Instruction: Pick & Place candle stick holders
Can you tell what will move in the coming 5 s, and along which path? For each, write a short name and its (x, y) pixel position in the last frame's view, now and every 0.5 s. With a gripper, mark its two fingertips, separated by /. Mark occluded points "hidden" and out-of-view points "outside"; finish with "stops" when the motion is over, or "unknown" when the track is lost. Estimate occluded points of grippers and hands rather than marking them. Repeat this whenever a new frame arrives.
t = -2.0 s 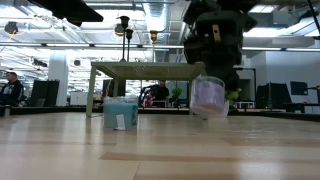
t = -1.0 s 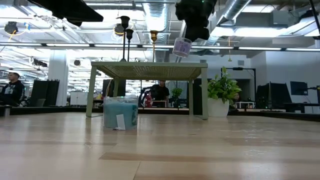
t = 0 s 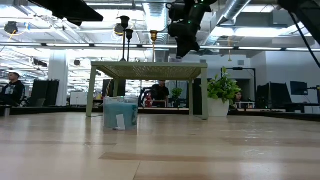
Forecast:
robot's right gripper: (178, 61)/(178, 61) (182, 65)/(182, 65) (182, 63)/(183, 64) (189, 25)/(189, 27) outside (300, 22)/(299, 25) outside outside outside outside outside

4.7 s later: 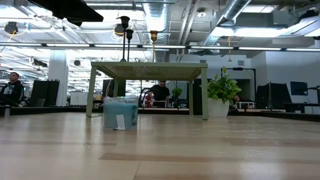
gold candlestick holder: hidden hidden hidden hidden (270, 82) (246, 81) (283, 93) (318, 102) hidden hidden hidden
robot's right gripper: outside outside outside outside (292, 47)/(292, 47) (257, 54)/(257, 54) (245, 46)/(246, 53) (251, 46)/(251, 49) (301, 40)/(301, 40) outside outside

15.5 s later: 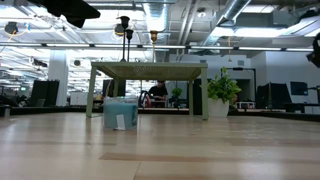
gold candlestick holder: hidden hidden (311, 101) (272, 73) (213, 34) (177, 32) (153, 36) (147, 38) (149, 39) stops
robot's right gripper: outside outside outside (273, 86)/(274, 86) (203, 43)/(203, 43) (166, 38)/(166, 38) (141, 45)/(141, 45) (143, 50)/(143, 50) (143, 54)/(144, 55) (143, 50)/(146, 52) (171, 47)/(173, 50)

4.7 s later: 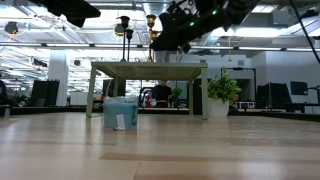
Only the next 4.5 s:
robot's left gripper: (100, 15)/(99, 14) (100, 15)/(99, 14) (100, 15)/(99, 14) (100, 15)/(99, 15) (100, 15)/(99, 15) (100, 15)/(99, 15) (96, 20)/(96, 20) (112, 54)/(112, 54) (114, 71)/(114, 70) (134, 70)/(134, 70)
robot's right gripper: (150, 47)/(153, 49) (182, 47)/(182, 52) (164, 69)/(166, 76) (148, 75)/(151, 82) (141, 75)/(144, 82) (133, 57)/(135, 64) (151, 34)/(151, 36) (183, 19)/(183, 20) (204, 40)/(204, 40) (217, 38)/(217, 38)

